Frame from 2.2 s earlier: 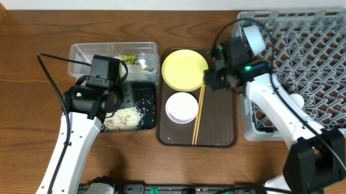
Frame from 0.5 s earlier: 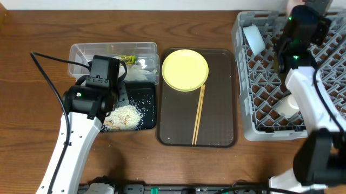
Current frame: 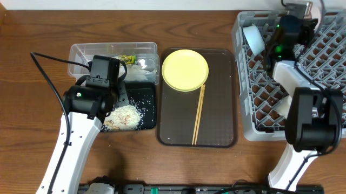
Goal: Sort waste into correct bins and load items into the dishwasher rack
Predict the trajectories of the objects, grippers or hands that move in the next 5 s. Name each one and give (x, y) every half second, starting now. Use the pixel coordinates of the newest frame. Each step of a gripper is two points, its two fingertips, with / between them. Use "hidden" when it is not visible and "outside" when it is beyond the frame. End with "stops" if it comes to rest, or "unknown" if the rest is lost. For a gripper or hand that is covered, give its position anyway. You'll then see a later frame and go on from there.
pale pink bowl: (310, 16) (299, 23) (288, 30) (279, 33) (279, 37) (279, 40) stops
wooden chopstick: (200, 114) (200, 114) (200, 114) (200, 114) (200, 114) (200, 114) (203, 114) (208, 113) (221, 104) (244, 91) (257, 84)
robot's right gripper: (317, 21)/(317, 21) (311, 28)/(311, 28) (293, 40)/(296, 40) (265, 43)/(282, 41) (206, 86)/(219, 84) (199, 110)/(211, 109) (201, 112)/(213, 112) (208, 112)/(208, 112) (223, 97)/(223, 97) (259, 86)/(259, 86) (254, 82)/(257, 82)

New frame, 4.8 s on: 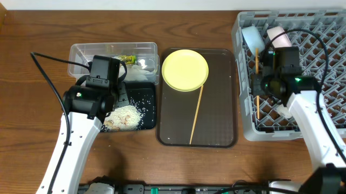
wooden chopstick: (196, 115) (196, 115) (196, 115) (199, 115) (211, 108) (239, 90) (258, 80) hidden hidden hidden hidden
yellow plate: (185, 70) (185, 70) (185, 70) (185, 70) (185, 70) (185, 70) (185, 70) (185, 70) (185, 70) (185, 70) (198, 67)
robot's right gripper: (258, 83)/(258, 83) (251, 75)/(259, 74) (205, 88)/(216, 86) (196, 111)/(204, 111) (210, 111)/(210, 111) (242, 81)/(242, 81) (258, 78)/(258, 78) (249, 65)/(258, 65) (208, 71)/(219, 70) (203, 79)/(209, 80) (211, 78)/(211, 78)

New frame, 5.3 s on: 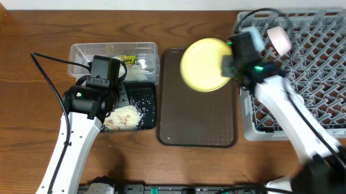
yellow plate: (207, 65) (253, 58) (282, 67) (275, 71) stops
robot's left gripper: (105, 95)/(124, 91) (105, 95)/(124, 91) (105, 95)/(124, 91) (105, 95)/(124, 91) (107, 85)/(128, 82) (110, 107)/(133, 105) (109, 121)/(136, 124) stops
robot's right gripper: (236, 62)/(236, 62) (313, 49)/(313, 49) (311, 57)/(311, 57) (286, 59)/(301, 58) (254, 59)/(275, 59) (246, 82)/(269, 84) (254, 102)/(283, 104) (257, 113)/(286, 115) (258, 109)/(288, 112) (261, 107)/(292, 107) (253, 111)/(282, 110)

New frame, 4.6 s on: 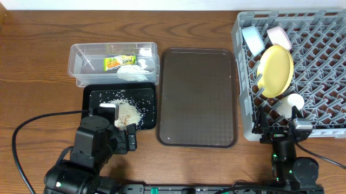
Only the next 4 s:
robot's left gripper: (108, 122)/(136, 125) (108, 122)/(136, 125) (108, 122)/(136, 125) (108, 124)/(136, 126) (97, 113)/(124, 113) (97, 110)/(125, 112) stops
robot's right gripper: (262, 106)/(292, 107) (252, 111)/(282, 110) stops

